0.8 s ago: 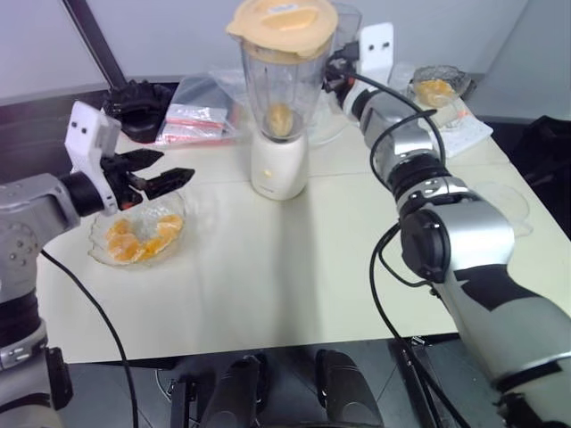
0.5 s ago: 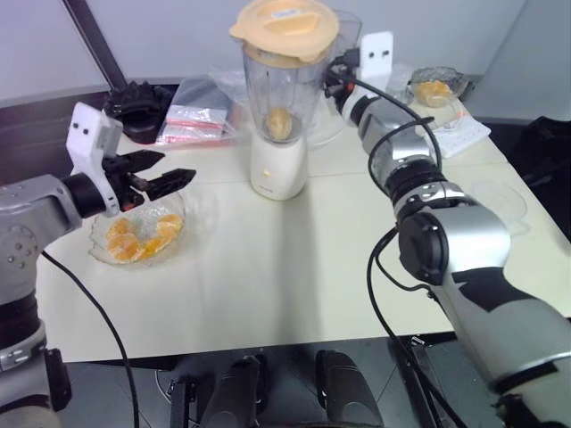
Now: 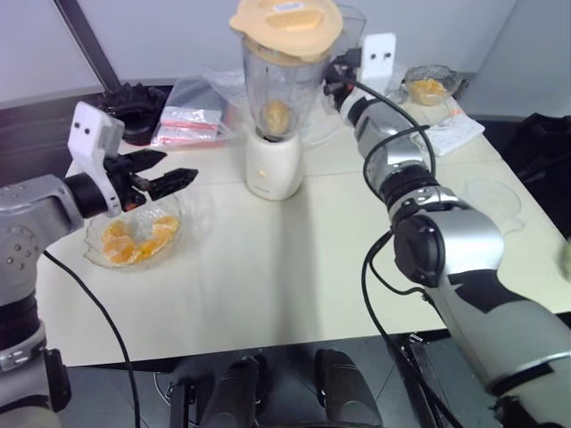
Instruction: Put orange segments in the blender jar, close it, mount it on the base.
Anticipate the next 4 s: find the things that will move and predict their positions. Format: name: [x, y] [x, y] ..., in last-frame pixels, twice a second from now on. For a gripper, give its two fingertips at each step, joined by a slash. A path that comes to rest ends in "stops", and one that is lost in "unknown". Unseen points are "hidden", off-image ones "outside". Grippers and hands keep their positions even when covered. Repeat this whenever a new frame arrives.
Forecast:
clear blender jar with orange lid: [288, 61] [283, 62] [281, 63] [284, 61] [265, 63] [264, 61] [269, 74] stops
pale green cloth: [569, 259] hidden hidden [557, 238] hidden hidden hidden hidden hidden
left gripper: [167, 154]/[198, 171] [171, 160]/[203, 177] [172, 160]/[203, 177] [175, 160]/[206, 177] [176, 165]/[208, 183] [178, 166]/[210, 183] [171, 168]/[204, 186] [174, 169]/[207, 186] [177, 170]/[210, 187]
right gripper: [333, 66]/[349, 61] [326, 69]/[342, 63] [323, 70]/[339, 64] [327, 69]/[343, 63] [308, 69]/[324, 63] [310, 62]/[326, 57] [312, 78]/[328, 73] [313, 103]/[343, 97] [318, 135]/[361, 128]

